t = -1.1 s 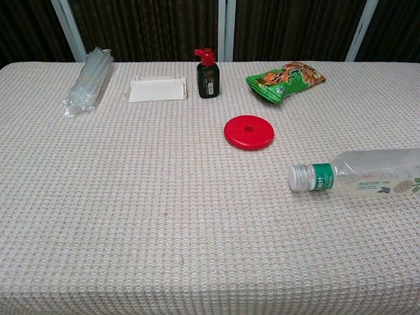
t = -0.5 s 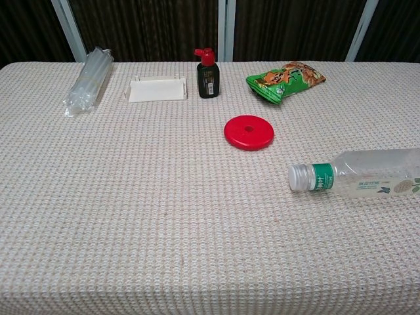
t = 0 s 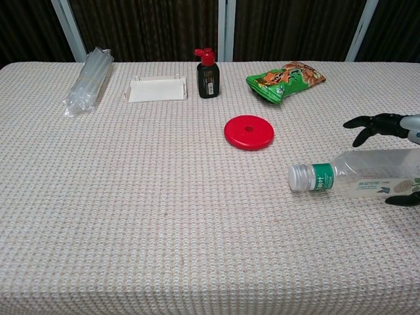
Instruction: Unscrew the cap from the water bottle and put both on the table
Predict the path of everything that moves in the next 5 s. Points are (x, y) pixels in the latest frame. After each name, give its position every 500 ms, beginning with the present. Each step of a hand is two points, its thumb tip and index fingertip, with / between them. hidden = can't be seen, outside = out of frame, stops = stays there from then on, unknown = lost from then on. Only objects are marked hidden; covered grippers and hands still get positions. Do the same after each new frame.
clear plastic bottle with green label: (371, 173) (369, 173) (332, 133) (226, 93) (197, 87) (189, 85) (187, 85) (191, 81) (191, 85) stops
white bottle cap: (298, 178) (297, 177) (254, 125) (147, 60) (110, 47) (99, 43) (96, 42) (100, 37) (100, 43) (98, 36) (98, 41)
left robot hand: outside outside outside (37, 88)/(10, 26) (84, 75)/(82, 3) (94, 61)/(99, 0) (94, 53)/(101, 0) (95, 54)/(102, 0) (102, 51)/(106, 0) (98, 51)/(104, 0) (96, 54)/(104, 0)
right robot hand: (385, 201)/(353, 146) (370, 196)/(341, 152) (330, 154)/(314, 110) (230, 116)/(220, 66) (198, 112)/(191, 60) (190, 110)/(184, 58) (188, 110)/(182, 58) (191, 106)/(185, 54) stops

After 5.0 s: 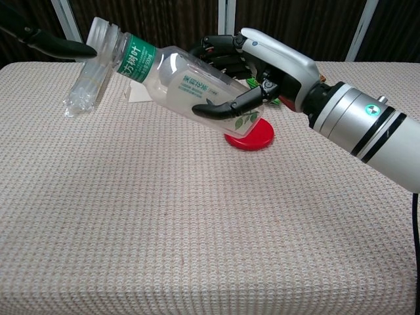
clear plastic bottle with green label: (192, 85) (191, 83) (194, 82) (198, 76) (197, 74) (198, 74) (198, 74) (200, 75) (236, 85) (267, 117) (275, 147)
white bottle cap: (98, 41) (98, 37) (101, 36) (104, 24) (101, 21) (102, 21) (103, 20) (97, 16) (65, 66) (63, 157) (70, 175)
left robot hand: (96, 54)/(104, 0) (96, 56)/(104, 0) (94, 58)/(101, 0) (84, 59)/(91, 0) (92, 43)/(101, 0) (97, 40)/(104, 0) (101, 39)/(106, 0) (96, 35)/(100, 0) (62, 83)/(76, 55) (47, 158)/(70, 127) (36, 159)/(64, 110)
right robot hand: (192, 109)/(186, 57) (192, 109)/(186, 56) (195, 107)/(189, 55) (198, 101)/(194, 50) (197, 100)/(193, 49) (198, 100)/(195, 49) (198, 100)/(195, 49) (201, 101)/(197, 49) (238, 108)/(229, 57) (269, 138)/(253, 92) (277, 169)/(259, 128)

